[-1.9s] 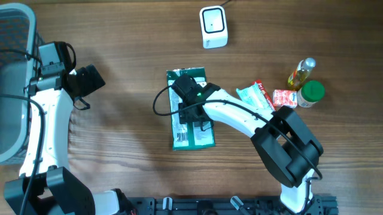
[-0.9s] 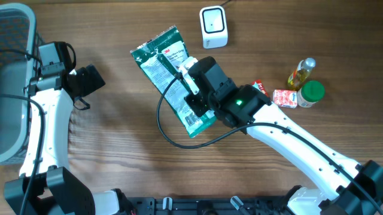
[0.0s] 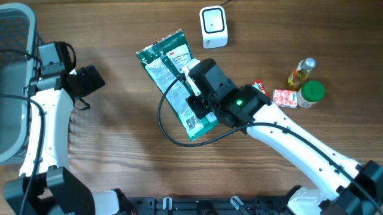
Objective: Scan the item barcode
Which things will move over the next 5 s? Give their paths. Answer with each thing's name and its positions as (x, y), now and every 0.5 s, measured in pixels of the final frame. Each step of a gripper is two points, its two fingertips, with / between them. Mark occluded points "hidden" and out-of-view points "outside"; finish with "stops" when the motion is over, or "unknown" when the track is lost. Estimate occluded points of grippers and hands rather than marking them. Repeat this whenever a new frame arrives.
green 3M gloves packet: (178, 85) (185, 86) (187, 88) (185, 92) (178, 90) (173, 90) (165, 88) (156, 82) (153, 77) (152, 73) (151, 69)
robot's left gripper: (70, 94)/(98, 80) (70, 94)/(98, 80) (145, 80)/(158, 73) (175, 78)/(175, 78) (169, 71)/(169, 71) (168, 70)/(168, 70) (168, 69)/(168, 69) (150, 61)/(150, 61) (147, 47)/(147, 47) stops
robot's right gripper: (195, 93)/(196, 93) (202, 95)/(202, 94) (201, 96)/(201, 96) (189, 101)/(192, 99) (205, 87)/(217, 82) (199, 106)/(199, 97) (190, 110)/(196, 99) (187, 98)/(193, 86) (176, 95)/(182, 85) (167, 102)/(169, 90) (160, 97)/(160, 88)

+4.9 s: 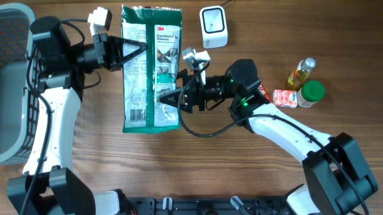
green 3M gloves packet: (151, 69) (151, 68) (155, 79) (172, 54) (170, 50) (182, 31) (196, 7) (186, 9) (184, 35) (197, 75) (203, 107)
robot's left gripper: (147, 47)/(147, 47) (147, 47)/(147, 47) (123, 36)/(127, 35) (86, 64)/(98, 45) (82, 68)/(96, 48) stops
robot's right gripper: (161, 98)/(161, 87) (158, 94)/(158, 92) (162, 103)/(162, 103) (173, 78)/(174, 78) (195, 90)/(195, 89) (199, 27)/(199, 26) (208, 7)/(208, 7) (202, 11)/(202, 11) (201, 31)/(201, 31) (216, 74)/(216, 73) (206, 122)/(222, 107)

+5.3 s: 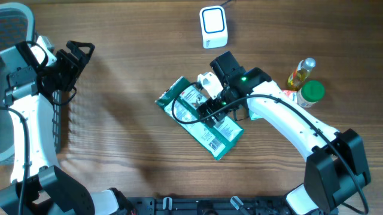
robot's left gripper: (81, 68)/(95, 49) (81, 68)/(95, 49) (81, 68)/(95, 49) (81, 68)/(95, 49) (81, 68)/(95, 49) (81, 68)/(95, 49) (81, 68)/(95, 49) (81, 68)/(95, 49) (81, 68)/(95, 49) (64, 56)/(87, 41) (79, 80)/(112, 75)
robot's right gripper: (201, 118)/(221, 101) (204, 108)/(229, 97) (204, 108)/(229, 97) (224, 85)/(257, 69) (291, 101)/(337, 90) (281, 106)/(320, 101) (269, 112)/(302, 106) (266, 114)/(299, 107) stops

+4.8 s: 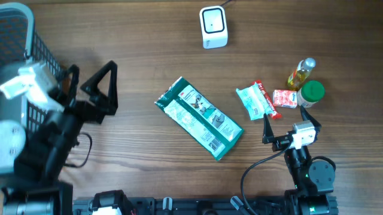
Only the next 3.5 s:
robot's left gripper: (76, 62)/(109, 60) (56, 121)/(94, 115) (53, 125)/(89, 122) (52, 109)/(90, 115) (86, 105)/(116, 104) (100, 114)/(131, 113) stops

